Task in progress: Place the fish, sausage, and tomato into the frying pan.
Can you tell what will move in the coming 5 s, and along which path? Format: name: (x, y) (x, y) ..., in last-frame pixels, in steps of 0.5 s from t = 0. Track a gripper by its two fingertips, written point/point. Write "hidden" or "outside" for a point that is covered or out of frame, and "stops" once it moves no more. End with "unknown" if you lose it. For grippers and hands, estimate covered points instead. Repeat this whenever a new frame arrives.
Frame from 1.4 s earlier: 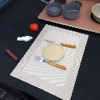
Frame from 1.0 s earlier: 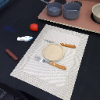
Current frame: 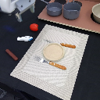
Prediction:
brown sausage: (12, 55) (12, 55) (12, 55) (12, 55) (12, 55) (11, 54) (11, 54) (17, 39) (28, 19) (38, 8) (46, 4)
gripper: (21, 17)/(32, 9) (10, 35)/(23, 27) (4, 48)/(17, 40) (4, 53)/(16, 45) (5, 56)/(17, 48) (9, 54)/(14, 50) (9, 53)/(11, 52) (12, 41)/(15, 39) (25, 18)/(27, 17) (37, 4)/(39, 2) outside

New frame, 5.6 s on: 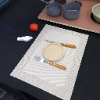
brown sausage: (54, 0) (55, 2) (54, 8) stops
gripper: outside (54, 2)/(55, 0) (54, 4)/(55, 0) outside outside (40, 7)/(46, 0) (30, 23)/(38, 15) (25, 33)/(32, 24) (26, 36)/(30, 27) (27, 40)/(27, 30) (28, 41)/(28, 32)

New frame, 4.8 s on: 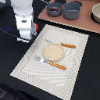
white and blue fish: (25, 39) (25, 39) (25, 39) hidden (25, 38) (28, 29) (35, 16) (43, 2) (49, 0) (55, 4) (54, 10)
gripper: (28, 40)/(28, 31) (28, 43)/(28, 33) (27, 43)/(27, 34) (26, 41)/(26, 37) (26, 40)/(27, 37) (29, 30)/(29, 27) (38, 11)/(37, 8) outside outside (59, 3)/(57, 1) (59, 4)/(57, 1)

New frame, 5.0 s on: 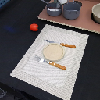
gripper: (59, 4)/(57, 1) outside outside (48, 5)/outside (41, 10)/(42, 3) (38, 16)/(40, 9) (37, 21)/(39, 14) (35, 27)/(38, 19) (34, 32)/(37, 24) (34, 32)/(36, 26) (35, 31)/(37, 26)

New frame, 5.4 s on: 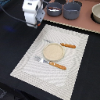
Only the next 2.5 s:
red tomato: (36, 23) (42, 15) (47, 7) (52, 1) (51, 3) (51, 6)
gripper: (36, 25)/(38, 20) (40, 7)/(42, 3) outside (53, 3)/outside (54, 6)/(55, 2) outside

